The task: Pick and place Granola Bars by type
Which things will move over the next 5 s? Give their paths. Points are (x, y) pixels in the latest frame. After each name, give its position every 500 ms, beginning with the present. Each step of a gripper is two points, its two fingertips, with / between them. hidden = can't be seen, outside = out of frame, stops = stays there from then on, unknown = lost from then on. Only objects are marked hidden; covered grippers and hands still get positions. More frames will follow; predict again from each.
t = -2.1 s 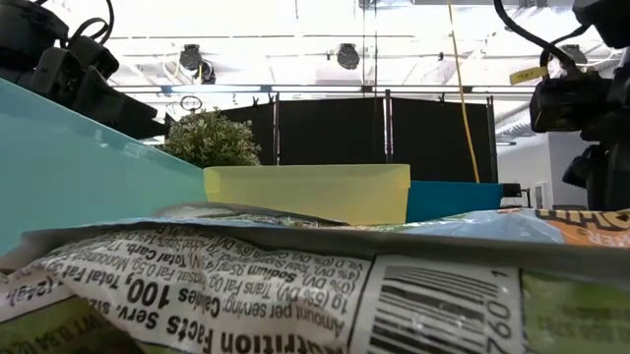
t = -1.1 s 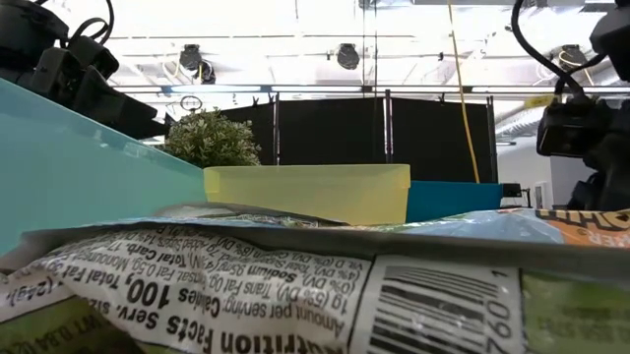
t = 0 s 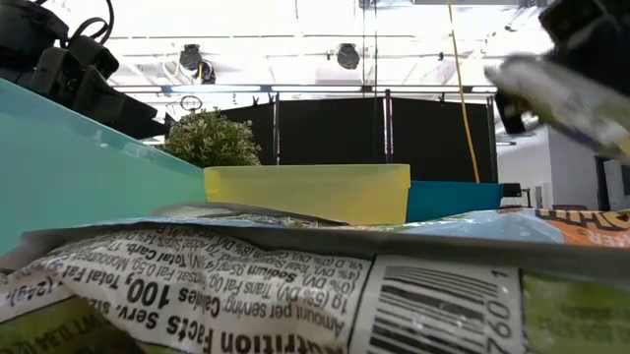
granola bar in blue and white wrapper: (571, 106) (493, 77) (416, 47) (383, 39) (380, 44) (377, 49) (372, 53) (366, 56) (356, 72) (348, 87) (349, 93)
robot's left gripper: (169, 130)/(156, 117) (170, 127)/(157, 113) (174, 106)/(162, 87) (176, 86)/(166, 63) (176, 88)/(171, 66) (177, 97)/(177, 76) (189, 104)/(193, 92) (208, 110)/(209, 104) (206, 134)/(208, 131) (286, 61)/(286, 60) (319, 53)/(319, 48)
robot's right gripper: (518, 75)/(518, 75) outside (401, 8)/(401, 8) (377, 21)/(377, 21) (376, 22)/(376, 22) (376, 20)/(376, 20) (377, 16)/(377, 16) (369, 20)/(369, 20) (364, 28)/(364, 28) (354, 49)/(354, 49) (353, 61)/(353, 61)

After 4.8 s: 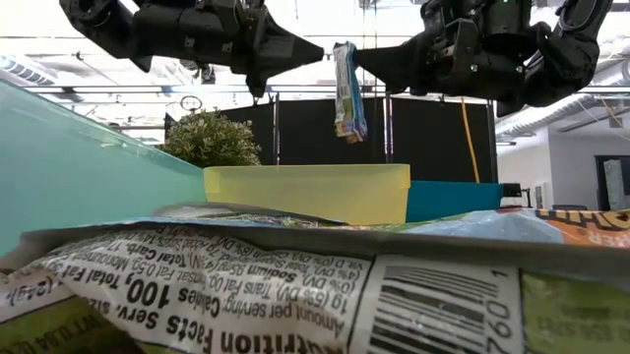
granola bar in blue and white wrapper: (348, 92) (349, 95) (349, 95) (354, 97) (355, 99) (352, 103) (351, 108) (349, 114) (334, 127) (313, 142) hidden
robot's left gripper: (319, 56)/(319, 55) (319, 54)/(320, 37) (325, 77)/(331, 56) (329, 73)/(334, 50) (346, 69)/(352, 45) (349, 59)/(350, 56) (349, 63)/(350, 61) (348, 70)/(349, 68) (341, 83)/(342, 82) (297, 118)/(298, 116) (288, 136)/(289, 134)
robot's right gripper: (354, 56)/(354, 56) (353, 59)/(353, 59) (353, 59)/(353, 59) (353, 58)/(353, 58) (353, 58)/(353, 58) (354, 59)/(354, 59) (354, 62)/(352, 64) (359, 73)/(354, 80) (414, 67)/(407, 78) (440, 68)/(431, 80) (440, 67)/(431, 78)

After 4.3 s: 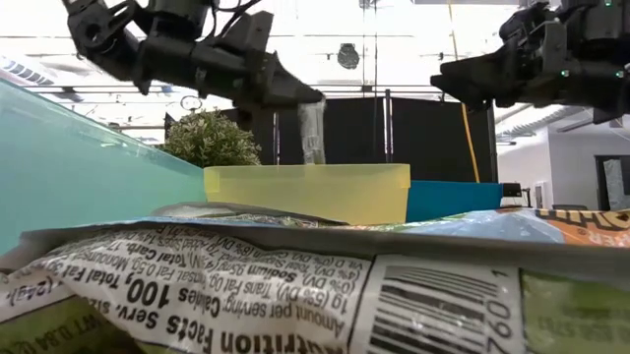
robot's left gripper: (315, 98)/(316, 96) (289, 131)/(290, 129) (291, 167)/(292, 165) (291, 173)/(296, 164) (293, 142)/(298, 129) (294, 82)/(292, 72) (293, 94)/(293, 87) (292, 100)/(293, 92) stops
robot's right gripper: (439, 69)/(429, 80) (440, 68)/(431, 80) (440, 68)/(431, 79) (440, 68)/(431, 80) (440, 70)/(431, 81) (473, 48)/(450, 65) outside/(577, 1) outside outside outside (537, 253)/(537, 253)

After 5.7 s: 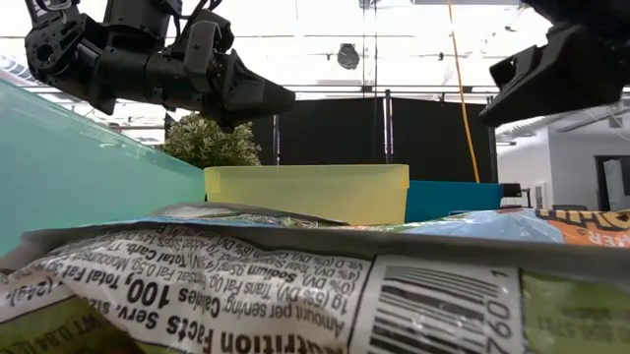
granola bar in blue and white wrapper: hidden hidden hidden hidden hidden hidden hidden (522, 180) (503, 158) (465, 107) (439, 79)
robot's left gripper: (291, 104)/(292, 97) (291, 104)/(292, 97) (292, 104)/(292, 97) (291, 104)/(292, 97) (291, 107)/(292, 101) (291, 109)/(291, 103) (291, 109)/(291, 103) (290, 109)/(291, 103) (226, 87)/(226, 79) (203, 74)/(201, 65) (204, 81)/(205, 71)
robot's right gripper: (483, 117)/(483, 117) (571, 156)/(571, 156) outside/(620, 209) (581, 201)/(570, 216) (606, 226)/(594, 237) (599, 231)/(597, 232) (597, 231)/(597, 231) (575, 199)/(574, 199) (553, 161)/(552, 161) (492, 104)/(491, 104) (464, 86)/(464, 87)

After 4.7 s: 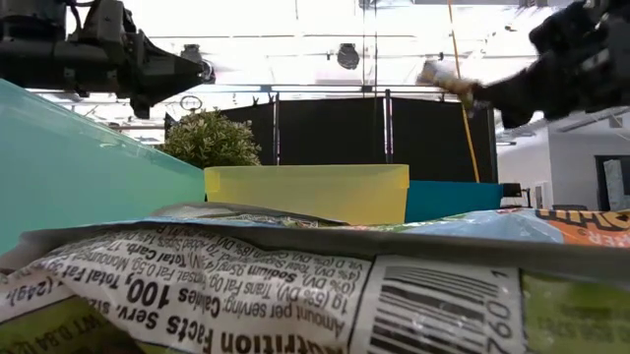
granola bar in blue and white wrapper: (449, 84) (430, 76) (401, 74) (359, 82) (361, 40) (361, 14) (358, 2) (359, 2) (362, 4) (371, 8) (371, 8)
robot's left gripper: (203, 78)/(202, 68) (204, 83)/(205, 73) (210, 80)/(211, 70) (247, 66)/(248, 55) (274, 40)/(273, 27) (313, 15)/(311, 1) (319, 22)/(319, 9) (319, 22)/(319, 9) (334, 19)/(334, 5) (353, 32)/(353, 19) (364, 24)/(364, 24)
robot's right gripper: (475, 104)/(474, 104) (458, 83)/(457, 84) (415, 84)/(414, 85) (378, 73)/(378, 74) (387, 23)/(386, 24) (388, 6)/(388, 7) outside stops

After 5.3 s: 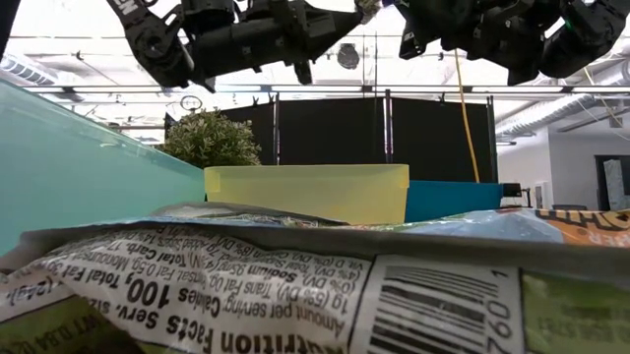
robot's left gripper: (356, 15)/(356, 15) (350, 12)/(350, 12) (350, 15)/(350, 15) (340, 2)/(340, 2) (337, 14)/(337, 14) (291, 10)/(291, 10) (202, 49)/(202, 48) (178, 59)/(178, 58) (171, 59)/(171, 59) (169, 56)/(168, 55) (169, 56)/(169, 54)
robot's right gripper: outside outside/(385, 7) (394, 22)/(374, 43) (396, 42)/(375, 63) (400, 48)/(376, 70) (426, 38)/(402, 63) (451, 29)/(425, 56) (464, 37)/(438, 63) (490, 53)/(462, 77) (522, 19)/(485, 47) outside

